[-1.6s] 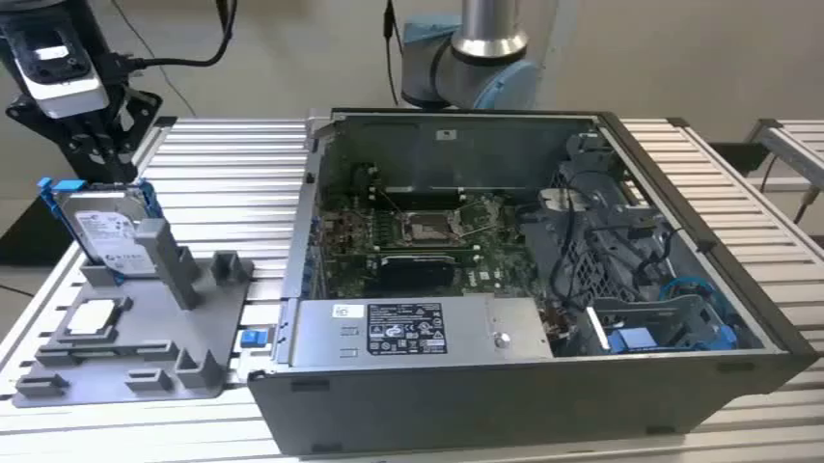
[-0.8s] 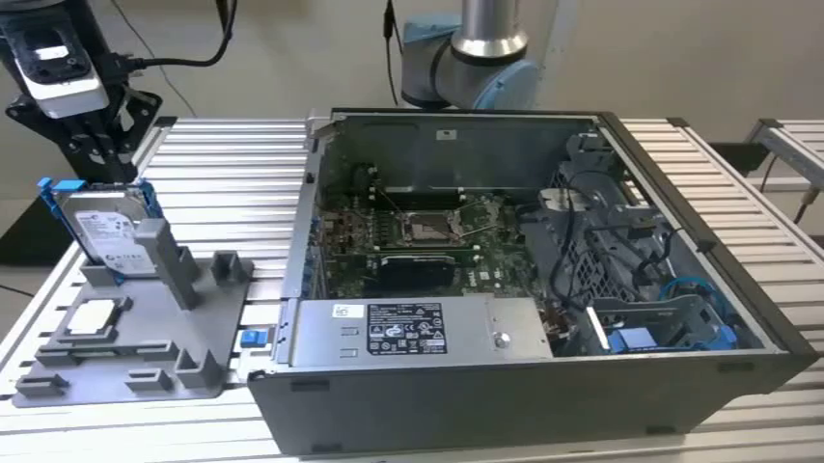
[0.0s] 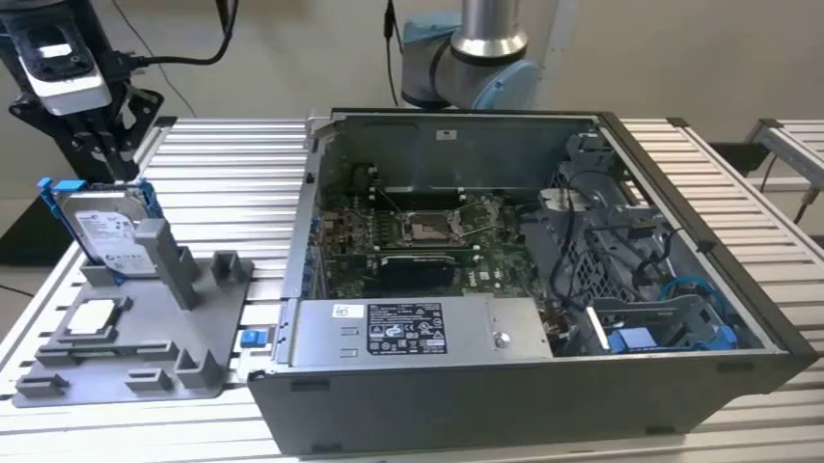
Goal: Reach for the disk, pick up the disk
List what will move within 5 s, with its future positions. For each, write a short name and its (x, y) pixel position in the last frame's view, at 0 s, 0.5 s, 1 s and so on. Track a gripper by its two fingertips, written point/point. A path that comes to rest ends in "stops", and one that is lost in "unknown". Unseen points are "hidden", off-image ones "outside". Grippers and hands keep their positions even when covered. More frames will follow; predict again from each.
gripper: (132, 191)/(132, 191) (127, 183)/(127, 183) (107, 185)/(107, 185) (87, 187)/(87, 187) (77, 189)/(77, 189) (72, 192)/(72, 192) stops

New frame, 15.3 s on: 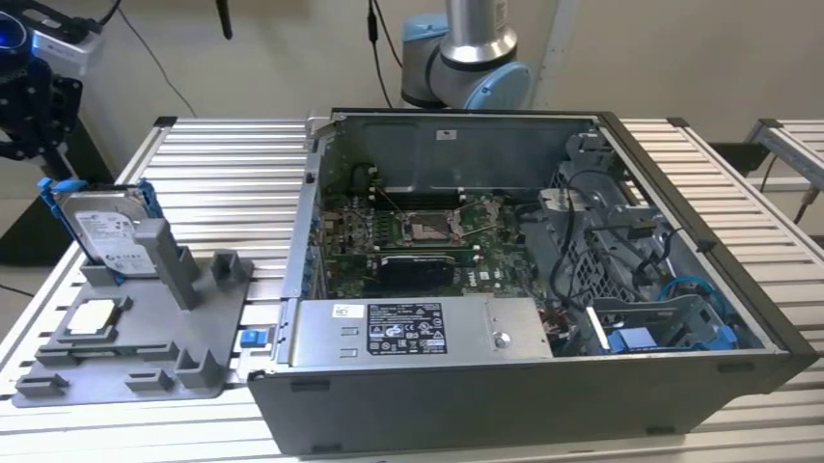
gripper: (64, 194)/(64, 194) (66, 194)/(66, 194) (66, 194)/(66, 194) (67, 193)/(67, 193) (67, 192)/(67, 192) (68, 193)/(68, 193) (66, 194)/(66, 194) (66, 194)/(66, 194) (70, 184)/(56, 199) (82, 162)/(33, 211) (82, 162)/(33, 211)

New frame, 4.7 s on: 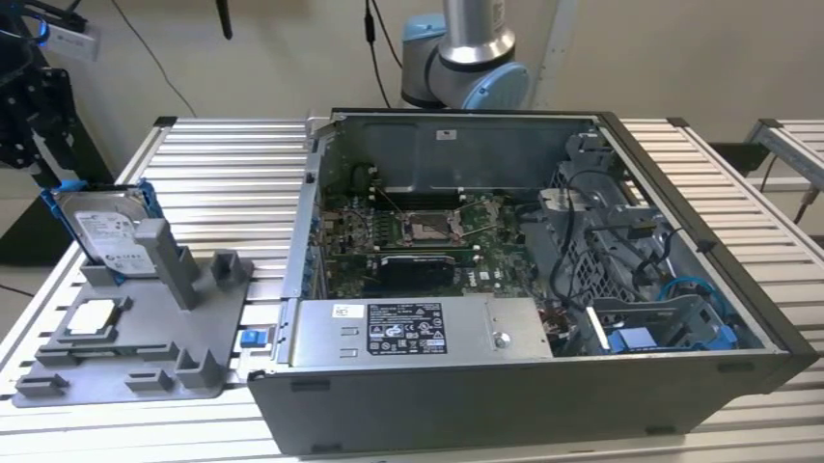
gripper: (82, 162)/(33, 211) (82, 162)/(33, 211) (84, 166)/(36, 215) (88, 172)/(43, 221) (90, 177)/(50, 227) (93, 183)/(56, 233) (96, 189)/(60, 238) (97, 190)/(61, 239) stops

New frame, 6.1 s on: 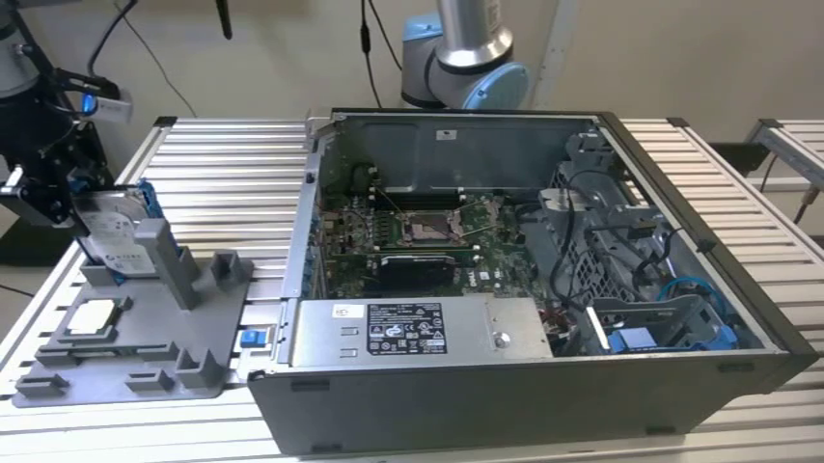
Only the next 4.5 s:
gripper: (107, 206)/(74, 256) (110, 209)/(77, 259) (111, 210)/(80, 260) (112, 212)/(81, 262) (103, 243)/(103, 243) stops

